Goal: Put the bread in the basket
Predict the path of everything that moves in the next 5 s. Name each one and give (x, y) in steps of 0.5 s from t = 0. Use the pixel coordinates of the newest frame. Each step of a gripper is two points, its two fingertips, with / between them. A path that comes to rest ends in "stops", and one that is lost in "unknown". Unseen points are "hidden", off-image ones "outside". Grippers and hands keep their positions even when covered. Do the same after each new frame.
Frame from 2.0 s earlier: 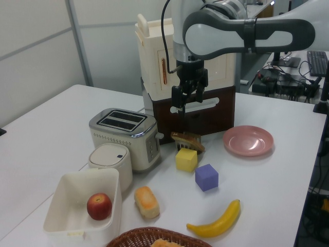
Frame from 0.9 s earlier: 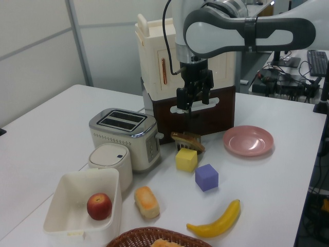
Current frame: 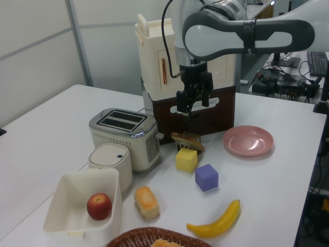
gripper: (205, 106)/(189, 120) (202, 126)/(185, 139) (190, 146)/(169, 158) (167, 177)/(143, 187) (159, 183)/(136, 192) (161, 186)/(137, 196) (162, 187)/(139, 198) (160, 189)/(137, 199) (158, 191)/(137, 202) (156, 194)/(140, 203) (148, 197)/(146, 199)

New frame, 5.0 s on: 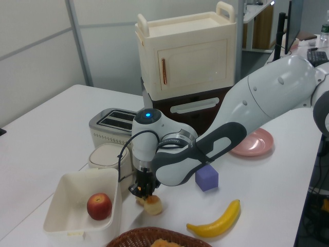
golden bread roll: (149, 202) (148, 183) (162, 169) (157, 187) (151, 222) hidden hidden hidden hidden hidden hidden
gripper: (149, 197)/(146, 199) (149, 180)/(146, 181) (162, 166)/(159, 168) (157, 183)/(154, 185) (149, 216)/(146, 220) (153, 217)/(141, 236) (156, 209)/(138, 237) (172, 160)/(150, 179) (205, 97)/(185, 110) (213, 89)/(192, 98) (204, 98)/(183, 108)

